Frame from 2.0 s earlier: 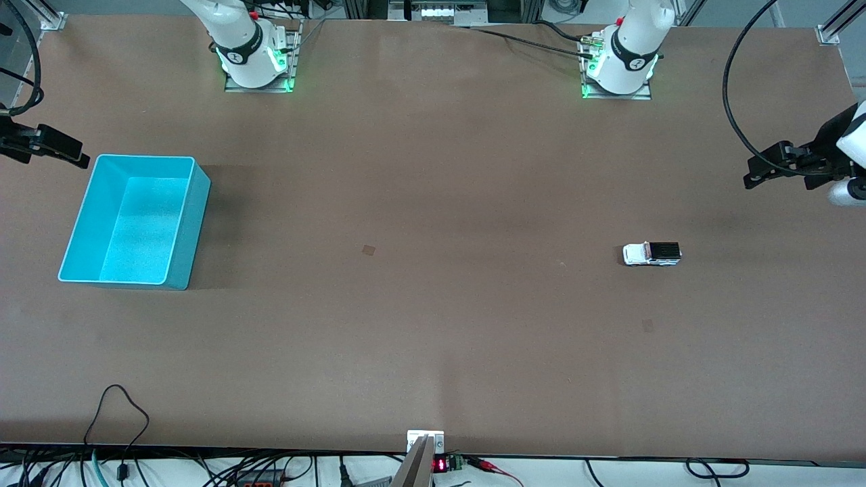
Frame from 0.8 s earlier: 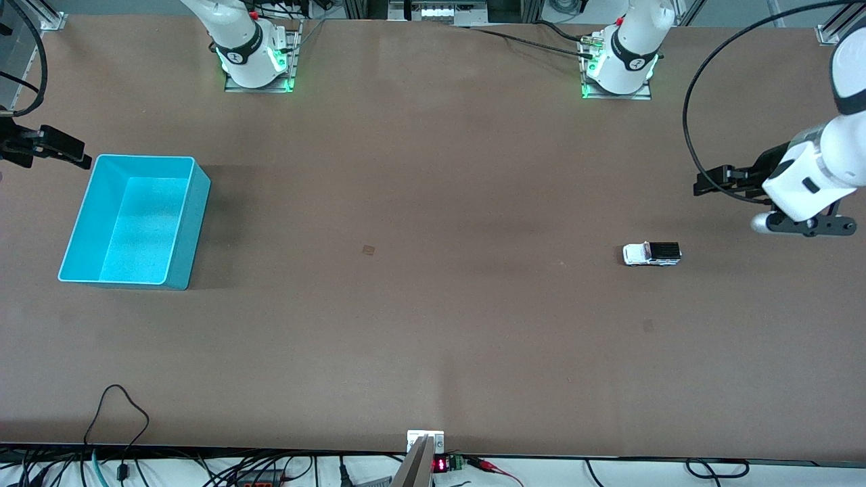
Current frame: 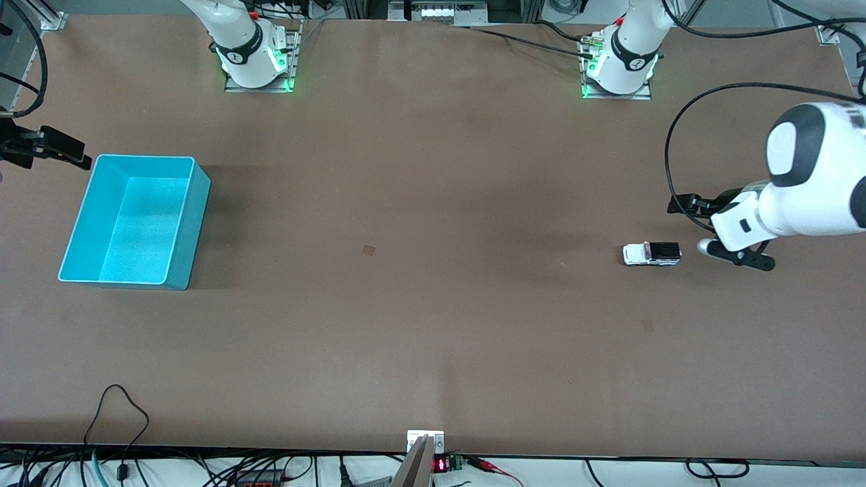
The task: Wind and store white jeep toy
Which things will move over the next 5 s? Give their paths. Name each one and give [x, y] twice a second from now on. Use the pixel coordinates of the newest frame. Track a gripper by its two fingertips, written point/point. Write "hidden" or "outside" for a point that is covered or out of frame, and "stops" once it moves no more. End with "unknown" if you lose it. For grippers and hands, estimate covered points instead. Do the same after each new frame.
robot's left gripper: [671, 208]/[709, 219] [664, 216]/[694, 241] [664, 221]/[678, 256] [658, 229]/[663, 264] [662, 229]/[667, 264] [662, 228]/[666, 263] [658, 227]/[662, 261] [656, 228]/[657, 262] [656, 231]/[657, 261] [654, 238]/[655, 257] [655, 238]/[655, 257]
robot's right gripper: [33, 163]/[87, 165] [30, 164]/[84, 166] [24, 169]/[78, 173] [25, 169]/[78, 176] [25, 169]/[78, 176] [25, 169]/[78, 176] [25, 169]/[78, 176] [25, 169]/[78, 176] [31, 172]/[83, 179] [36, 177]/[86, 184] [39, 177]/[89, 185]

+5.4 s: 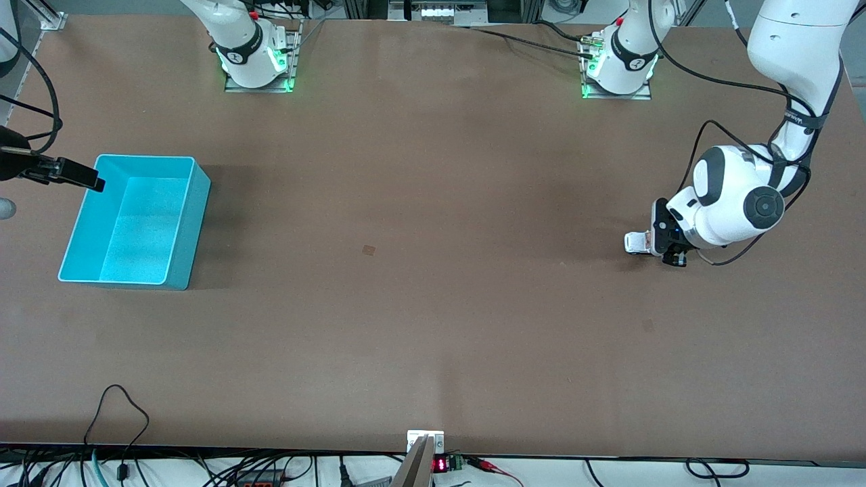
white jeep toy: [652, 242] [654, 241] [654, 241] [654, 241] [666, 242] [682, 242] [698, 241] [712, 240] [715, 239] [711, 239] [677, 239]
robot's left gripper: [658, 234]/[658, 252] [658, 232]/[659, 251] [658, 232]/[659, 251] [658, 232]/[659, 251] [670, 232]/[672, 251] [686, 232]/[689, 250] [702, 231]/[704, 249] [717, 231]/[719, 249] [724, 231]/[726, 249] [730, 230]/[734, 262] [721, 230]/[720, 265]
robot's right gripper: [51, 179]/[101, 186] [63, 173]/[113, 179] [66, 173]/[116, 179] [73, 175]/[123, 179] [76, 172]/[125, 177] [77, 171]/[126, 175] [80, 170]/[129, 174] [83, 170]/[132, 174] [88, 170]/[137, 173] stops

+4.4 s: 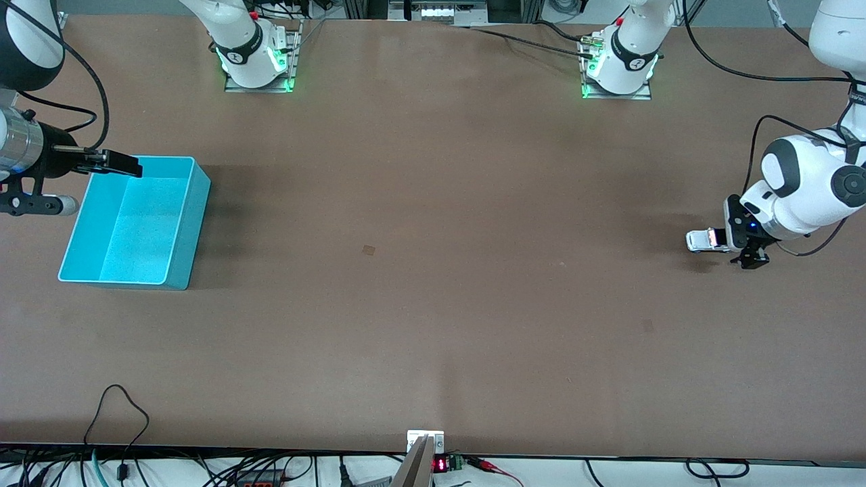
white jeep toy: [714, 239] [683, 239] [627, 237] [555, 234] [482, 231] [406, 227] [345, 223] [307, 221] [299, 221] stops
robot's left gripper: [728, 229]/[733, 259] [723, 229]/[724, 265] [688, 228]/[688, 265] [658, 230]/[669, 269] [653, 244]/[680, 279] [671, 250]/[706, 279] [684, 257]/[728, 271] [729, 252]/[778, 255] [749, 236]/[802, 235] [756, 212]/[810, 212] [749, 199]/[804, 199]
robot's right gripper: [89, 169]/[138, 172] [92, 169]/[141, 172] [92, 169]/[141, 172] [93, 169]/[141, 171] [93, 168]/[141, 171] [93, 168]/[141, 171] [94, 166]/[141, 170] [95, 166]/[143, 169] [102, 171]/[149, 173] [124, 170]/[167, 179] [167, 158]/[201, 182]

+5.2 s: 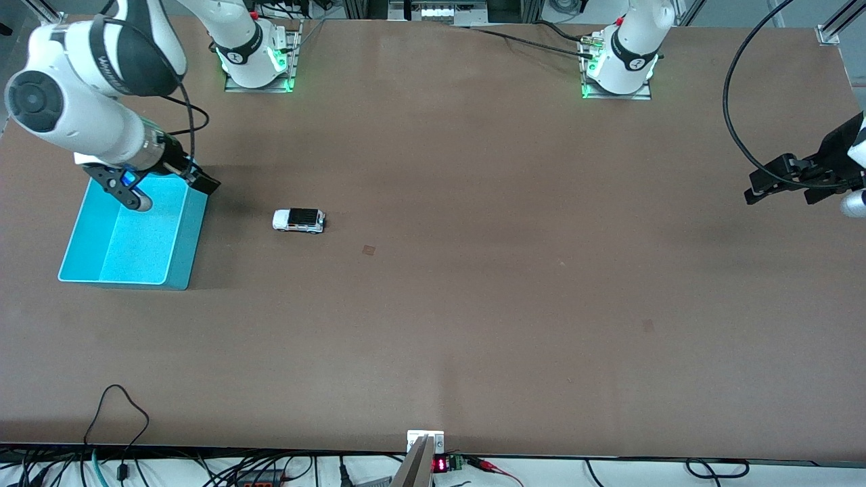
white jeep toy: [299, 221] [299, 221] [299, 221] [299, 221] [299, 221] [299, 221] [299, 221] [300, 219] [298, 217] [292, 216] [208, 211]
robot's right gripper: [186, 159]/[215, 186] [242, 168]/[255, 204] [280, 188]/[280, 225] [297, 193]/[295, 228] [300, 192]/[299, 226] [300, 194]/[300, 228] [302, 198]/[302, 231] [303, 199]/[304, 230] [305, 207]/[306, 224] [293, 206]/[297, 224] [206, 199]/[216, 215]

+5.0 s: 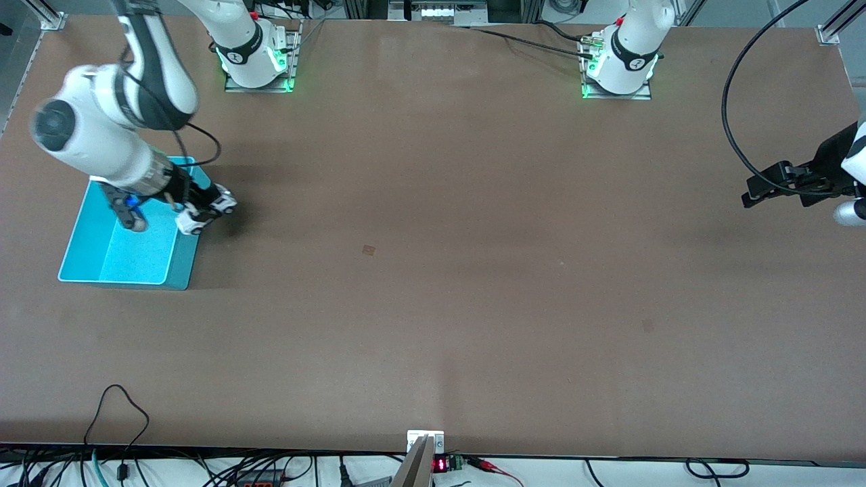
white jeep toy: [206, 211] [142, 202] [130, 196] [135, 192] [147, 197] [154, 201] [158, 206] stops
robot's right gripper: [203, 198]/[214, 214] [136, 191]/[155, 200] [117, 187]/[138, 190] [127, 183]/[147, 186] [137, 190]/[156, 192] [145, 194]/[163, 196] [149, 198]/[167, 200] [147, 199]/[167, 202] [133, 201]/[166, 205] [112, 203]/[148, 207] [78, 194]/[121, 198]

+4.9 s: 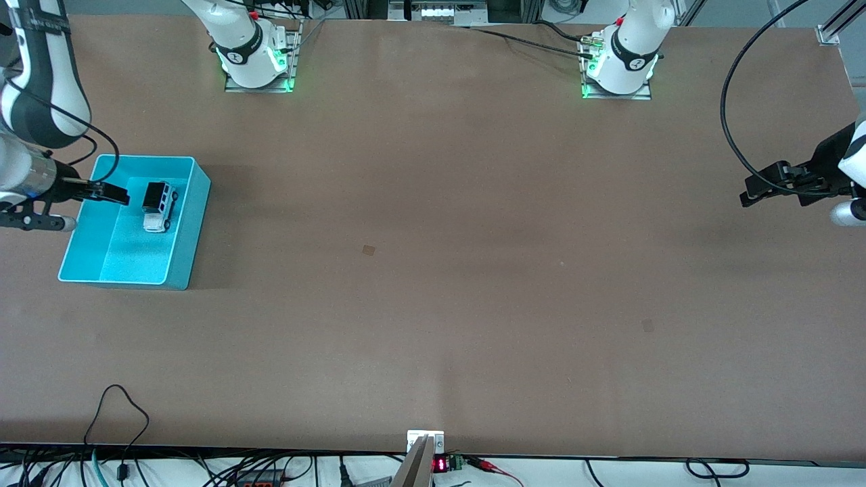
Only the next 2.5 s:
robot's right gripper: [83, 196]/[124, 200] [50, 179]/[101, 181] [31, 164]/[83, 165] [38, 166]/[91, 166] [47, 171]/[99, 170] [46, 172]/[99, 171]

